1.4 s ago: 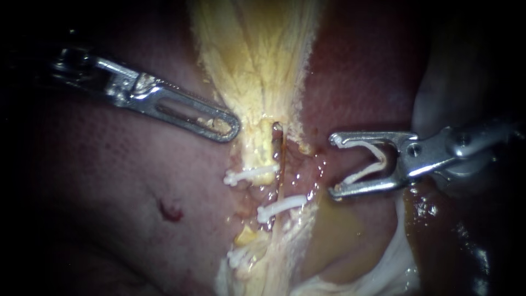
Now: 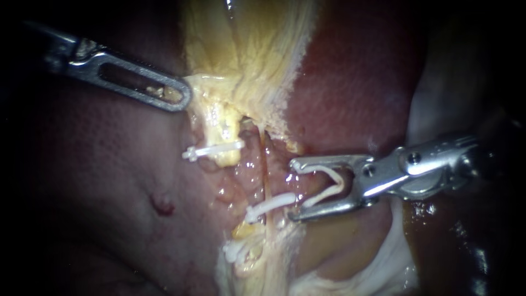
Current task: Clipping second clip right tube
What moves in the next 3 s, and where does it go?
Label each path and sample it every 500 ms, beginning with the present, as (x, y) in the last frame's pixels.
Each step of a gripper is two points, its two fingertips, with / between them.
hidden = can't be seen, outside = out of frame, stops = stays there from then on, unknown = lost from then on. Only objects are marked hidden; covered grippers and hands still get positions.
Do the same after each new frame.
white surgical clip: (319, 184) (305, 186) (290, 191) (279, 200) (275, 210) (275, 214) (275, 218)
right gripper: (292, 164)/(290, 216) (280, 167)/(277, 216) (266, 173)/(263, 219) (253, 183)/(253, 229) (248, 196)/(252, 238) (247, 203)/(251, 238) (246, 210)/(250, 238)

